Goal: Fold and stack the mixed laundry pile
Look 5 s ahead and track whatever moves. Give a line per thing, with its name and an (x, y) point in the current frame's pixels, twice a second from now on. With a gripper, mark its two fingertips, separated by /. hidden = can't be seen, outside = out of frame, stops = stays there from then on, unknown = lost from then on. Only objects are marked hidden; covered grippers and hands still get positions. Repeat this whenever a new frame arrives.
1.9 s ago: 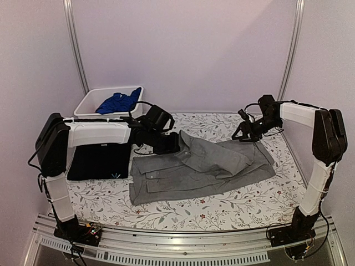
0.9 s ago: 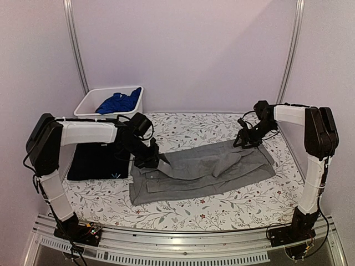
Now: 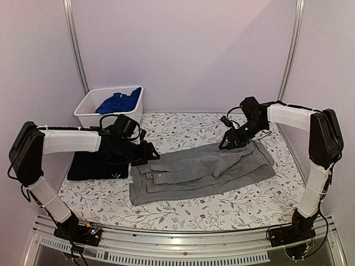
grey button-up shirt: (200, 171) (201, 170) (202, 170) (202, 170) (203, 170) (204, 171) (204, 171) (201, 170) (194, 171) (192, 174) (195, 176)
robot's left gripper: (148, 162)/(159, 157) (150, 176)/(160, 171) (161, 168)/(161, 168) (178, 134)/(178, 134) (173, 143)/(173, 143) (155, 169)/(155, 169) (149, 151)/(163, 150) (160, 166)/(169, 170) (162, 192)/(172, 199) (169, 156)/(178, 159) (171, 181)/(177, 185)
robot's right gripper: (220, 148)/(227, 148) (224, 167)/(232, 167) (225, 167)/(232, 167) (228, 164)/(236, 164) (230, 163)/(239, 163) (230, 160)/(239, 160) (226, 151)/(234, 151) (226, 164)/(235, 164) (206, 142)/(213, 140) (214, 144)/(221, 143) (213, 154)/(217, 154)

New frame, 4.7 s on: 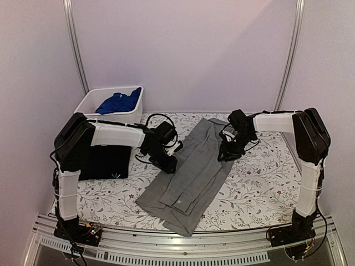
grey button-up shirt: (191, 175) (198, 177) (199, 177) (198, 176) (195, 172) (193, 168) (191, 163) stops
robot's left gripper: (167, 169)/(175, 173) (174, 187)/(180, 191) (164, 169)/(172, 171) (170, 160)/(176, 161) (169, 147)/(172, 147) (166, 141)/(171, 141) (140, 102)/(158, 102) (141, 159)/(155, 157) (149, 195)/(156, 193) (157, 202)/(163, 200) (163, 206)/(163, 206)
robot's right gripper: (219, 160)/(225, 160) (205, 144)/(209, 144) (213, 146)/(219, 146) (208, 158)/(212, 157) (201, 154)/(205, 155) (202, 145)/(208, 147) (215, 101)/(232, 100) (221, 156)/(234, 160) (223, 193)/(232, 197) (216, 199)/(222, 202) (217, 206)/(218, 206)

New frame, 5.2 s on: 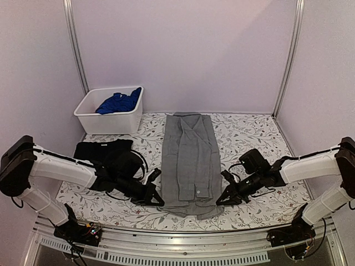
grey button-up shirt: (191, 166) (191, 154) (192, 144) (192, 140) (192, 140) (192, 140) (192, 141) (193, 143) (193, 145) (193, 151) (192, 162)
robot's left gripper: (164, 205)/(164, 205) (169, 170)/(169, 170) (172, 141)/(172, 141) (170, 142)/(170, 142) (163, 143)/(169, 139) (153, 122)/(165, 115) (186, 152)/(196, 144) (179, 166)/(188, 158) (180, 150)/(190, 144) (179, 166)/(188, 159) (173, 168)/(183, 163)
robot's right gripper: (217, 204)/(217, 204) (214, 168)/(214, 168) (213, 141)/(213, 141) (211, 139)/(211, 139) (209, 133)/(215, 139) (217, 112)/(223, 121) (196, 138)/(201, 148) (200, 153)/(204, 162) (203, 146)/(206, 156) (200, 160)/(203, 170) (198, 159)/(202, 169)

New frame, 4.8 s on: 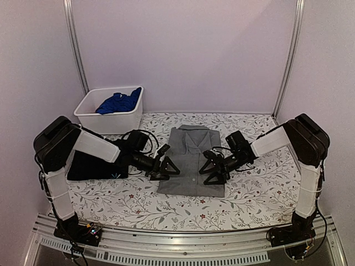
grey button-up shirt: (192, 162) (193, 161) (194, 160) (195, 161) (195, 161) (195, 161) (195, 161) (195, 163) (195, 168) (194, 179) (192, 192)
robot's left gripper: (169, 178)/(179, 173) (180, 161)/(191, 155) (171, 158)/(180, 154) (184, 190)/(192, 191) (167, 182)/(177, 184) (175, 166)/(186, 189) (190, 184)/(192, 204) (189, 184)/(189, 187) (188, 179)/(188, 180) (185, 189)/(185, 190) (185, 180)/(186, 181)
robot's right gripper: (201, 172)/(205, 183) (193, 153)/(197, 163) (195, 152)/(200, 162) (187, 184)/(193, 193) (196, 181)/(200, 191) (196, 147)/(200, 150) (190, 161)/(191, 162) (191, 168)/(192, 169) (187, 181)/(190, 181) (187, 184)/(190, 184) (183, 209)/(187, 208)

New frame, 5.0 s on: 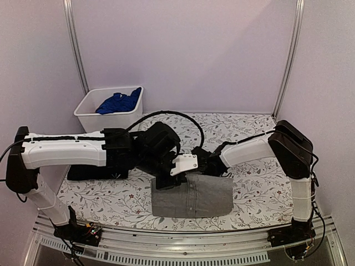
grey button-up shirt: (192, 192) (192, 197) (192, 193) (192, 187) (192, 181) (192, 181) (192, 180) (192, 171) stops
robot's left gripper: (185, 179)/(185, 180) (186, 190)/(186, 191) (185, 174)/(185, 174) (187, 161)/(187, 162) (173, 139)/(179, 148) (157, 154)/(165, 156) (168, 160)/(169, 160) (170, 155)/(170, 155) (151, 136)/(164, 134) (175, 175)/(182, 173) (166, 183)/(175, 179)
robot's right gripper: (183, 210)/(186, 209) (184, 156)/(189, 156) (191, 170)/(195, 170) (191, 169)/(196, 169) (213, 135)/(223, 137) (218, 157)/(227, 161) (217, 164)/(220, 165) (218, 155)/(218, 155) (214, 134)/(225, 137) (192, 170)/(200, 175) (193, 179)/(201, 184)

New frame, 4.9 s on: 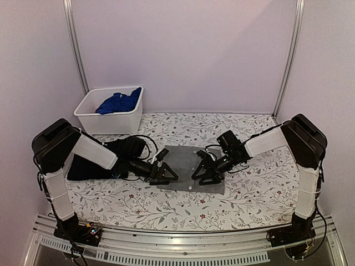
robot's left gripper: (167, 183)/(177, 179) (165, 149)/(174, 149) (178, 151)/(189, 147) (166, 152)/(175, 146) (147, 128)/(159, 127) (196, 161)/(206, 179) (215, 177)/(218, 193) (221, 188)/(221, 188) (222, 175)/(222, 176) (224, 173)/(224, 173) (224, 177)/(224, 178)
robot's right gripper: (193, 179)/(201, 184) (201, 146)/(207, 152) (195, 148)/(202, 155) (199, 148)/(203, 154) (219, 121)/(224, 128) (228, 148)/(235, 156) (231, 157)/(237, 166) (232, 164)/(239, 174) (229, 164)/(236, 180) (216, 162)/(221, 177) (212, 159)/(214, 171)

